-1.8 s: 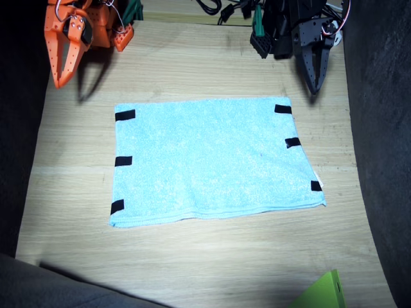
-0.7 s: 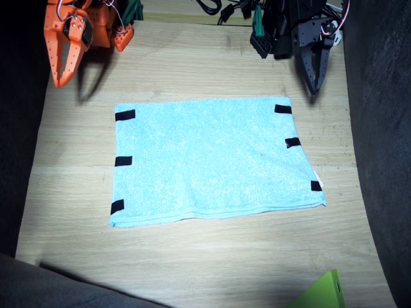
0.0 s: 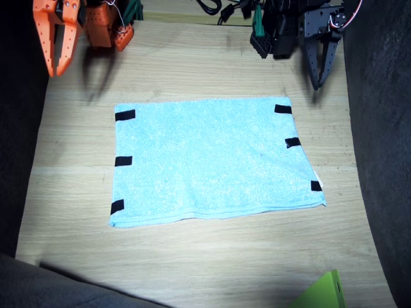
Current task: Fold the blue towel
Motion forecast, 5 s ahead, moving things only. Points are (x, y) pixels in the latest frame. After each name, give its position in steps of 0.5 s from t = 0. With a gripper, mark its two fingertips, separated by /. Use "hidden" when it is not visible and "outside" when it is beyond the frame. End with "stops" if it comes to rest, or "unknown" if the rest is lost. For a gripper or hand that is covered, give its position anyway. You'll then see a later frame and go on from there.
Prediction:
left gripper: (51, 76)/(58, 75) (57, 127)/(64, 125) (62, 160)/(75, 158) (66, 164)/(81, 162) (69, 165)/(85, 163) (70, 164)/(87, 162) (70, 163)/(88, 161) (68, 162)/(87, 160) stops
right gripper: (315, 90)/(320, 87) (316, 117)/(320, 114) (312, 141)/(315, 139) (307, 136)/(310, 135) (302, 129)/(306, 128) (298, 128)/(305, 127) (294, 127)/(305, 127) (293, 124)/(306, 125) (284, 120)/(299, 123) (284, 118)/(298, 121) (283, 115)/(297, 118)

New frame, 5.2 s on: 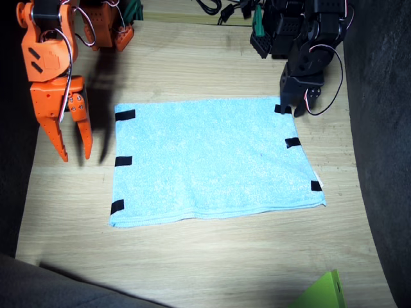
blue towel with black tape: (211, 160) (211, 159) (211, 159) (213, 160) (211, 160) (208, 160) (201, 160) (194, 160) (189, 160) stops
right gripper: (283, 114)/(295, 117) (283, 114)/(294, 115) (283, 113)/(288, 111) (287, 112)/(290, 110) (271, 111)/(274, 108) (261, 111)/(264, 109) (250, 103)/(253, 103) (238, 96)/(242, 97) (227, 93)/(231, 95) (220, 103)/(224, 106) (221, 103)/(228, 108)

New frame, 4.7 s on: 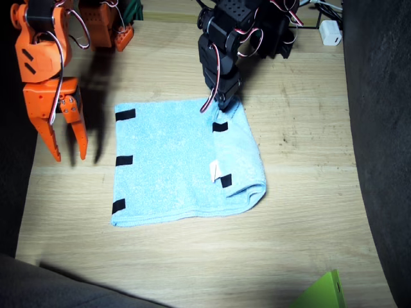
left gripper: (60, 161)/(83, 159) (59, 162)/(83, 160) (59, 163)/(83, 161) (70, 166)/(94, 162) (84, 169)/(109, 163) (97, 170)/(121, 163) (106, 166)/(128, 157) (112, 161)/(132, 153) (113, 158)/(130, 151) (118, 154)/(122, 151) (124, 149)/(127, 145)
right gripper: (218, 107)/(222, 109) (223, 101)/(231, 108) (229, 96)/(241, 107) (248, 96)/(258, 104) (270, 98)/(277, 101) (287, 100)/(291, 99) (285, 101)/(289, 100) (283, 101)/(287, 100) (284, 99)/(288, 98) (285, 96)/(289, 95) (284, 94)/(288, 93)

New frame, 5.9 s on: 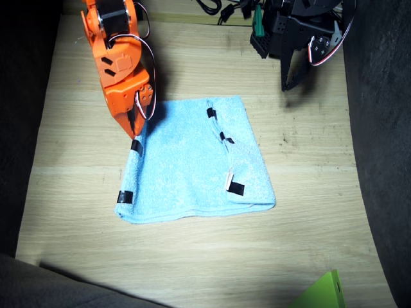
blue towel with black tape: (195, 159) (200, 158) (206, 158) (209, 156) stops
left gripper: (134, 139)/(137, 135) (157, 135)/(161, 131) (180, 132)/(184, 126) (191, 131)/(195, 126) (202, 131)/(205, 125) (200, 138)/(213, 120) (199, 136)/(208, 123) (202, 126)/(206, 120) (203, 122)/(214, 105) (203, 126)/(220, 97) (202, 126)/(220, 98)
right gripper: (283, 91)/(286, 90) (284, 91)/(287, 90) (284, 92)/(288, 90) (281, 92)/(285, 91) (278, 92)/(282, 91) (275, 92)/(279, 90) (275, 92)/(279, 91) (275, 93)/(279, 91) (276, 92)/(280, 91) (270, 94)/(274, 94) (255, 101)/(259, 104)

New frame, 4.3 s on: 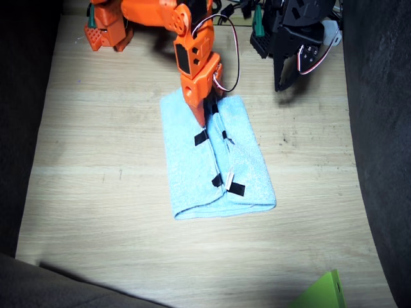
left gripper: (203, 126)/(220, 96) (203, 126)/(220, 98) (203, 125)/(219, 99) (204, 122)/(219, 98) (197, 121)/(210, 101) (161, 127)/(171, 112) (125, 133)/(131, 124) (92, 142)/(96, 139) (77, 158)/(80, 156) (78, 131)/(82, 128) (74, 103)/(78, 101)
right gripper: (276, 91)/(280, 90) (261, 98)/(265, 100) (252, 103)/(256, 106) (253, 102)/(257, 103) (256, 101)/(260, 101) (274, 98)/(277, 98) (291, 95)/(295, 94) (307, 98)/(310, 96) (314, 114)/(318, 113) (307, 104)/(310, 102) (305, 99)/(309, 97)

